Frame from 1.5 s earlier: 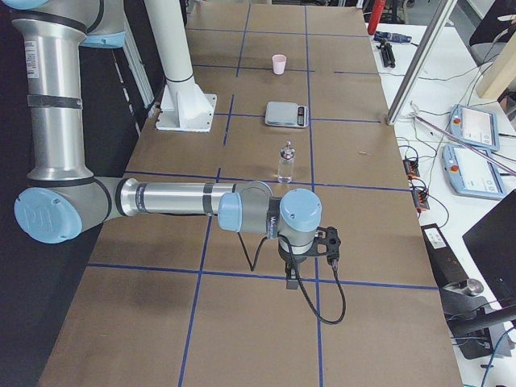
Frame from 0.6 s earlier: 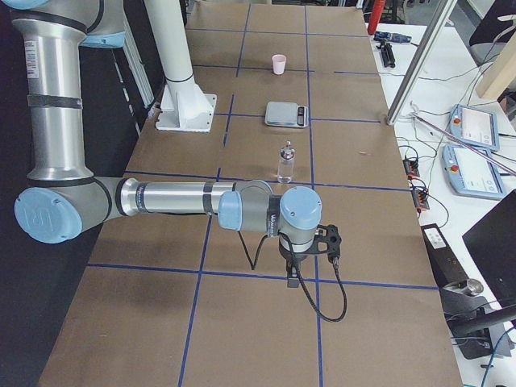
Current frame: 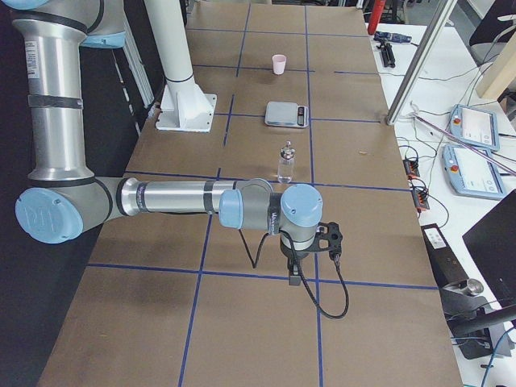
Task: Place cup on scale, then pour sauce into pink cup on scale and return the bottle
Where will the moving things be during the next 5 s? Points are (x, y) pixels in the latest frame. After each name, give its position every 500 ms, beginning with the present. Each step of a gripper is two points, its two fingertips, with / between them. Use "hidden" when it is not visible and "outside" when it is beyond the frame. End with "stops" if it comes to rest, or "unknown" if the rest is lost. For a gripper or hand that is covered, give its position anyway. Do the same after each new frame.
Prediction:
robot's left gripper: outside (302, 0)/(298, 6) (295, 19)/(294, 25) (294, 37)/(295, 44) (290, 45)/(291, 52) (287, 49)/(286, 57) (285, 51)/(284, 59) (284, 52)/(283, 60) (283, 54)/(282, 61) (282, 57)/(282, 60) (279, 55)/(279, 55)
robot's right gripper: (293, 248)/(293, 278) (300, 235)/(303, 265) (299, 236)/(302, 266) (296, 240)/(298, 270) (296, 239)/(298, 269) (297, 238)/(299, 268) stops

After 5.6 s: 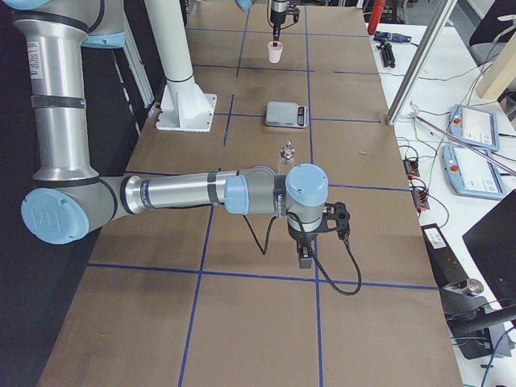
pink cup: (275, 52) (281, 61) (282, 74) (283, 87) (283, 99) (282, 100) stops
robot's left gripper: (278, 45)/(278, 45) (283, 52)/(283, 53) (285, 73)/(285, 74) (286, 86)/(286, 86) (283, 92)/(283, 92) (283, 93)/(283, 93) (283, 94)/(284, 94) (282, 95)/(282, 95) (282, 95)/(282, 96) (284, 90)/(288, 97) (282, 74)/(286, 82)

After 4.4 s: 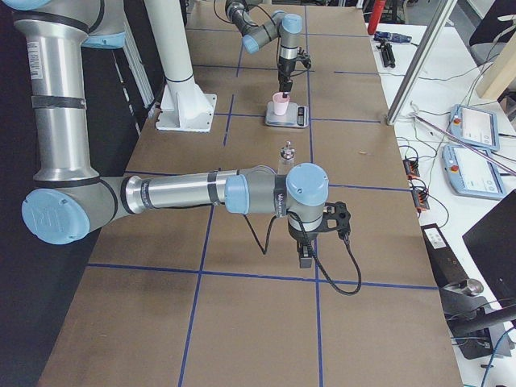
robot's left gripper: (284, 91)/(287, 97) (282, 76)/(287, 85) (278, 52)/(280, 59) (284, 27)/(283, 35) (291, 11)/(288, 20) outside outside stops
robot's right gripper: (301, 232)/(304, 261) (302, 229)/(305, 259) (300, 218)/(304, 247) (284, 182)/(289, 209) (269, 134)/(271, 158) (264, 112)/(263, 133) (260, 121)/(260, 141) (260, 128)/(260, 146) (261, 140)/(260, 157) (264, 153)/(264, 171) (263, 153)/(264, 171)

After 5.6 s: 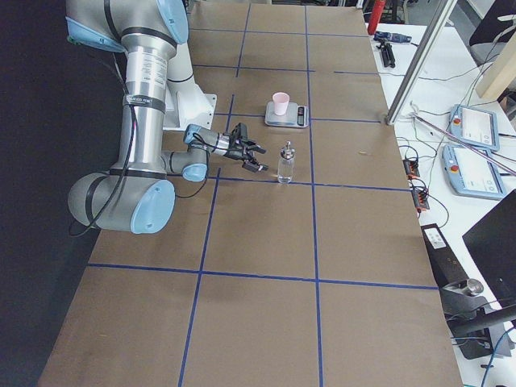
robot's right gripper: (266, 153)/(268, 168) (267, 156)/(269, 171) (271, 159)/(273, 174) (276, 160)/(278, 175) (280, 162)/(281, 176) (283, 163)/(284, 178) (286, 160)/(287, 175) (287, 160)/(289, 175) (289, 162)/(290, 177) stops

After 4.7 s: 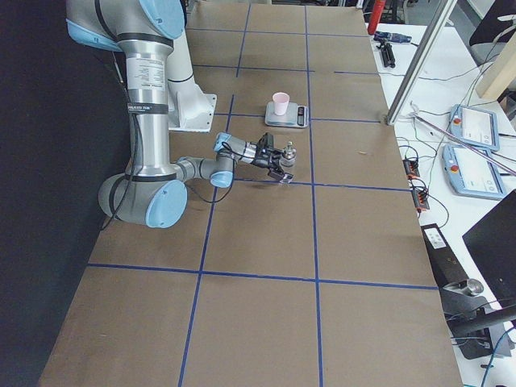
clear glass sauce bottle: (287, 164) (288, 164) (289, 162) (293, 156) (301, 143) (306, 131) (307, 123) (307, 115) (303, 109) (298, 109) (293, 111)
robot's right gripper: (291, 162)/(292, 177) (292, 162)/(294, 176) (295, 160)/(297, 171) (302, 150)/(306, 160) (307, 140)/(312, 149) (312, 134)/(318, 140) (314, 131)/(320, 134) (313, 122)/(319, 122) (309, 116)/(314, 113) (304, 115)/(309, 109) (300, 117)/(303, 110)

